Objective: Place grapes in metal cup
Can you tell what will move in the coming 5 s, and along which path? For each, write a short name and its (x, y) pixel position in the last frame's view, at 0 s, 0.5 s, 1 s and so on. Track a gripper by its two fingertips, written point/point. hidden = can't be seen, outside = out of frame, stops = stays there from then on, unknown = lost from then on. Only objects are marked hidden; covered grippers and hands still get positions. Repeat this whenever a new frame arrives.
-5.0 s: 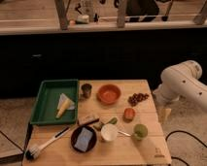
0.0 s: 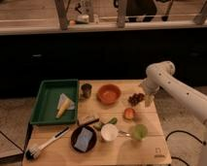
robot's right gripper: (147, 107)/(140, 89) (147, 107)/(140, 89) (146, 107)/(139, 89) (146, 106)/(139, 90) (145, 107)/(138, 90) (145, 107)/(137, 91) (145, 108)/(137, 92) (145, 108)/(138, 93) (143, 105)/(140, 98) (143, 99)/(143, 98) (143, 96)/(142, 95)

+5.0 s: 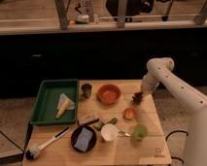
bunch of dark red grapes: (137, 98) (133, 97) (128, 96) (123, 95) (119, 94) (114, 93) (110, 92) (105, 91) (100, 90) (96, 89) (91, 88)
robot's right gripper: (143, 96)/(142, 95) (138, 92)/(137, 91) (128, 88)/(128, 87) (121, 86)/(120, 84) (117, 83)/(116, 82) (109, 81)/(108, 80) (103, 80)/(102, 79) (100, 80)/(99, 79) (97, 81)/(96, 80) (94, 82)/(93, 82) (93, 84)/(91, 83)

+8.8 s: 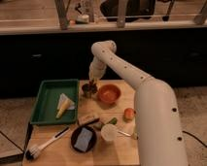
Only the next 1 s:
robot's right gripper: (93, 84)/(92, 83) (90, 84)/(89, 83) (88, 85)/(85, 83)

